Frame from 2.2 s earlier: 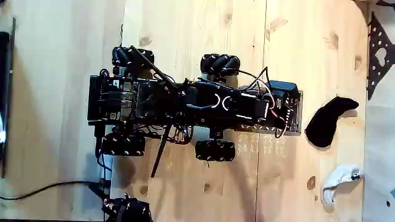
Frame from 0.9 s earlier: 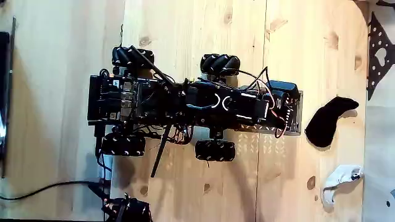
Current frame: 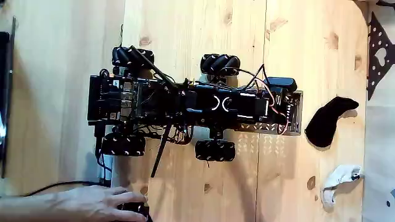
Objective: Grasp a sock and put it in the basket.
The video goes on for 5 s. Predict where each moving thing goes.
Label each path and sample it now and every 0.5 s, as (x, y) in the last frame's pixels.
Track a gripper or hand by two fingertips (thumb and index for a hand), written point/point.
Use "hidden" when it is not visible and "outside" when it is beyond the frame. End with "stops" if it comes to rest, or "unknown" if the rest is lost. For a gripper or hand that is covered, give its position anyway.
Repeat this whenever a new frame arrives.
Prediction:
human hand: (118, 221)/(146, 218) (112, 221)/(139, 218) (105, 221)/(131, 213) outside outside outside outside outside outside outside outside
gripper: (289, 117)/(289, 117) (294, 115)/(293, 115) (337, 117)/(337, 117) (360, 120)/(360, 120) (386, 119)/(382, 118) (392, 116)/(388, 115) outside (369, 121)/(362, 121) (358, 123)/(338, 128) (344, 134)/(320, 143) (327, 131)/(305, 143)

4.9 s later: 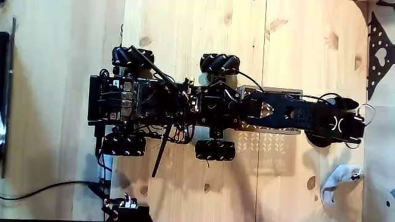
black sock: (328, 120) (329, 122) (335, 124) (358, 122) (375, 124) (372, 132) (354, 135) (336, 134) (320, 133) (305, 131) (292, 126)
gripper: (333, 132)/(311, 144) (320, 128)/(300, 141) (326, 126)/(325, 127) (362, 120)/(360, 121) (391, 116)/(390, 116) (385, 130)/(383, 130) (353, 130)/(351, 130) (322, 128)/(320, 127) (320, 129)/(317, 129) (311, 131)/(309, 131) (301, 126)/(290, 123)

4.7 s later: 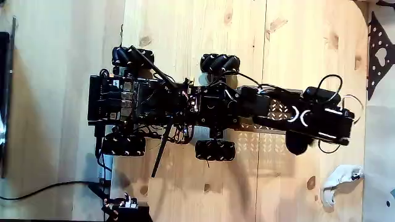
black sock: (299, 131) (287, 122) (277, 115) stops
gripper: (307, 128)/(301, 126) (302, 125)/(289, 122) (309, 123)/(306, 122) (332, 122)/(332, 122) (315, 123)/(315, 123) (296, 127)/(296, 127) (287, 127)/(287, 127) (278, 122)/(278, 122) (287, 124)/(286, 124) stops

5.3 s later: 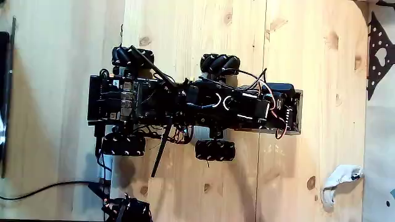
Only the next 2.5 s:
gripper: (287, 123)/(287, 123) (287, 123)/(287, 123) (288, 111)/(288, 111) stops

